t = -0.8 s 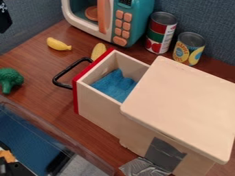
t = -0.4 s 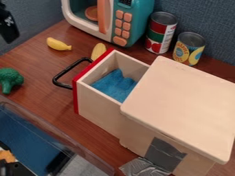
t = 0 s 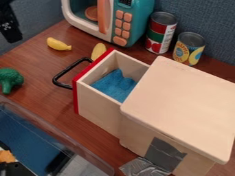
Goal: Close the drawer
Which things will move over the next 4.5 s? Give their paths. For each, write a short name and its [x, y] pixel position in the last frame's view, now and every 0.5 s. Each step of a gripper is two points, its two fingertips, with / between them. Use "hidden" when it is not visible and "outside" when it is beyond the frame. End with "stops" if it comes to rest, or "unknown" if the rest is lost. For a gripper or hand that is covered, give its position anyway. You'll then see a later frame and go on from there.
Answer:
red-fronted wooden drawer with black handle: [113, 90] [113, 90] [113, 90] [113, 90] [121, 95] [140, 105] [159, 116] stops
black robot gripper: [15, 41]/[13, 24] [30, 52]/[39, 35] [39, 64]/[52, 46] [45, 70]/[60, 53] [57, 79]/[72, 62] [76, 90]/[91, 73] [95, 102]/[111, 85] [63, 90]/[71, 72] [30, 77]/[32, 60] [3, 67]/[0, 50]

